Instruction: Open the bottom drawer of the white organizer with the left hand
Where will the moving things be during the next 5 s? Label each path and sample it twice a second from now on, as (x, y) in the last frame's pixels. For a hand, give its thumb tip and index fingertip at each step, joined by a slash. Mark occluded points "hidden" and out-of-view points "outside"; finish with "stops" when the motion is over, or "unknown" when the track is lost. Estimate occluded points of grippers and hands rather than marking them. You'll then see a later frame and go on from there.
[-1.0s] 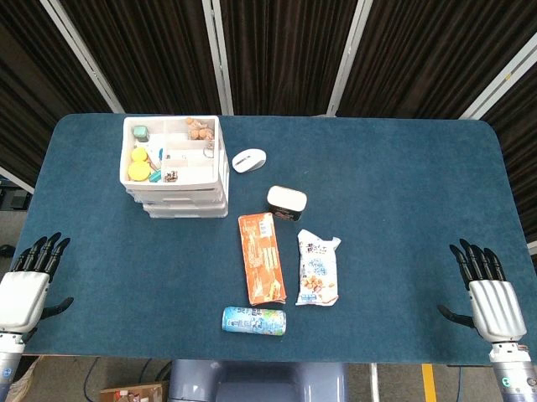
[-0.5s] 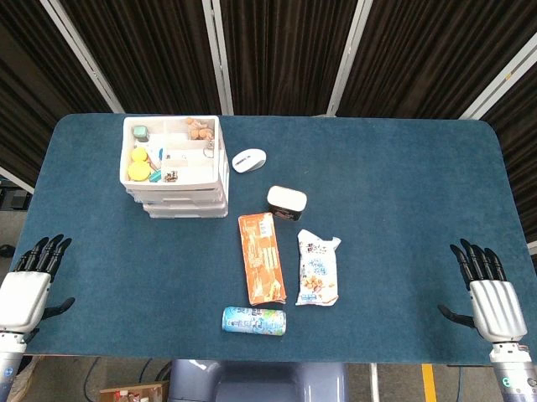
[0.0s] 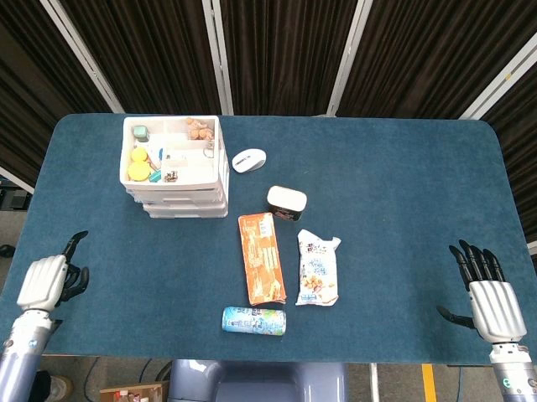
clear plastic drawer: (188, 192) (188, 192) (188, 192) (188, 192) (188, 192) (188, 197) (187, 207) (187, 207) (187, 207) (188, 215) (189, 229)
left robot hand: (86, 268)/(87, 232) (150, 253)/(149, 227) (177, 241)/(173, 219) (189, 236)/(184, 216) (201, 233)/(195, 214) (201, 238)/(200, 222) (194, 255)/(199, 241) (180, 253)/(186, 231) (171, 237)/(176, 217) (175, 247)/(180, 236) (173, 261)/(179, 246)

